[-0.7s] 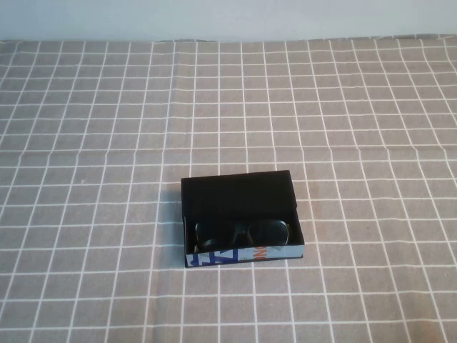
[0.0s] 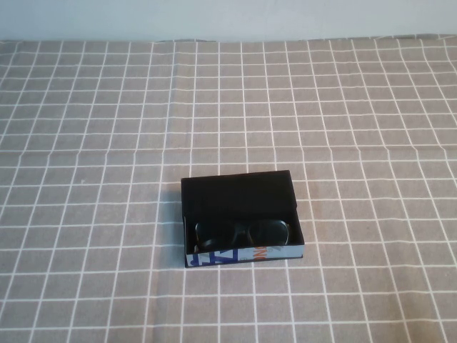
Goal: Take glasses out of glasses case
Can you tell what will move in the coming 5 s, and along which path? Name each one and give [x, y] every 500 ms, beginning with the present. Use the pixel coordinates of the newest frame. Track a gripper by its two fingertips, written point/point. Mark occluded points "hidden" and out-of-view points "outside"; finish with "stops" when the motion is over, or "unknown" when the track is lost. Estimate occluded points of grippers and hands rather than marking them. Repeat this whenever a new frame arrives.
black-framed glasses: [242, 234] [242, 234] [242, 234] [242, 234] [242, 234] [242, 234] [243, 238] [243, 242] [243, 241] [245, 239] [281, 203]
robot's right gripper: outside outside outside outside outside [394, 88]/[394, 88] [280, 176]/[281, 175] [243, 236]/[252, 218] [243, 240]/[252, 222] [247, 238]/[250, 232] [242, 218]/[243, 216]

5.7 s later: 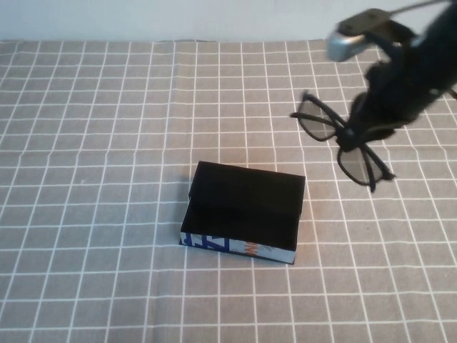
black-framed glasses: [343, 141] [362, 205] [358, 219] stops
robot's right gripper: [345, 145]/[346, 144] [362, 205]/[364, 204] [358, 213]/[362, 213] [366, 176]/[371, 176] [421, 122]/[422, 122] outside outside outside outside outside outside

